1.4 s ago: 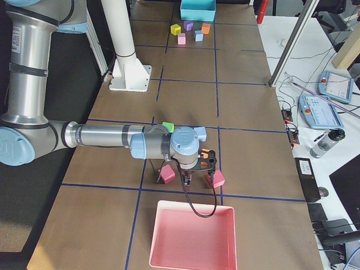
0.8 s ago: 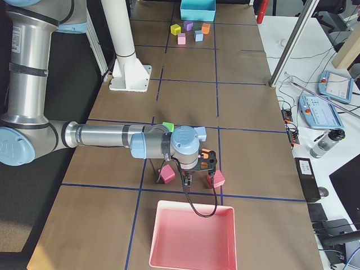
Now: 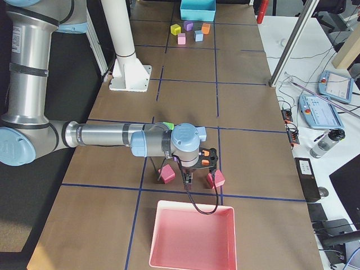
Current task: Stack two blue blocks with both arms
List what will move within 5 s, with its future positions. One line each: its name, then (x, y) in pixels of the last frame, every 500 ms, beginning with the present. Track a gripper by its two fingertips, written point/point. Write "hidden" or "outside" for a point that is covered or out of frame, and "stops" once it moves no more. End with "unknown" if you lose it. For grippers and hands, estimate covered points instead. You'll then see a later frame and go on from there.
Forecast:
light blue block: (200, 134) (200, 134) (200, 134) (200, 134) (200, 134) (200, 134) (200, 134) (200, 134) (200, 122) (200, 105) (201, 91)
left gripper: (188, 188)/(189, 183) (198, 169)/(198, 163) (207, 149)/(207, 143) (216, 129)/(216, 123) (212, 130)/(211, 123) (206, 132)/(205, 125) (204, 136)/(203, 129) (203, 140)/(203, 132) (203, 128)/(203, 121) (202, 110)/(203, 103) (202, 94)/(203, 89)

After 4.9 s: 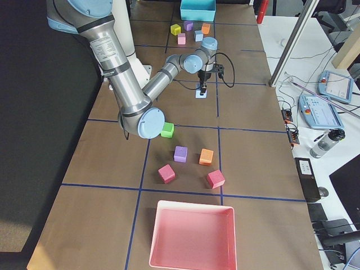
light blue block: (201, 92) (201, 87) (200, 82) (200, 77) stops
left gripper: (202, 95)/(203, 89) (201, 90)/(203, 85) (201, 86)/(202, 80) (200, 81)/(201, 76) (201, 80)/(202, 74) (203, 75)/(204, 70) (208, 76)/(209, 72) (214, 80)/(214, 75) (218, 83)/(218, 78) (220, 86)/(220, 80) (222, 88)/(223, 83)
right gripper: outside outside outside outside outside (200, 6)/(200, 3) (199, 13)/(199, 10) (199, 24)/(199, 20) (199, 29)/(198, 25) (198, 33)/(198, 28) (197, 36)/(197, 31)

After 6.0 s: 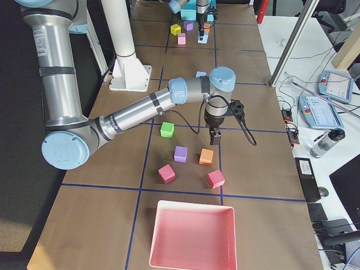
light blue block: (203, 38) (205, 48) (206, 59) (205, 66) (202, 68) (202, 69) stops
left gripper: (215, 145)/(214, 139) (209, 155)/(209, 149) (204, 166)/(204, 159) (201, 171)/(201, 165) (201, 171)/(201, 165) (202, 170)/(202, 164) (202, 169)/(202, 163) (202, 170)/(202, 163) (201, 172)/(201, 165) (194, 182)/(195, 176) (189, 190)/(189, 184)
right gripper: (201, 40)/(202, 35) (203, 51)/(204, 46) (204, 62)/(206, 57) (203, 69)/(204, 64) (200, 71)/(202, 66) (199, 73)/(201, 67) (199, 75)/(200, 68) (201, 69)/(202, 63) (203, 60)/(204, 55) (205, 40)/(206, 36) (206, 24)/(206, 21)

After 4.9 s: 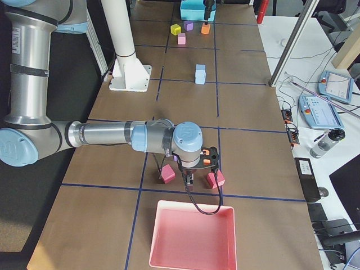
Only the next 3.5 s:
left gripper: (189, 190)/(190, 184) (188, 190)/(189, 184) (188, 190)/(188, 185) (188, 191)/(189, 185) (188, 191)/(189, 186) (188, 192)/(188, 186) (187, 195)/(187, 189) (186, 197)/(186, 192)

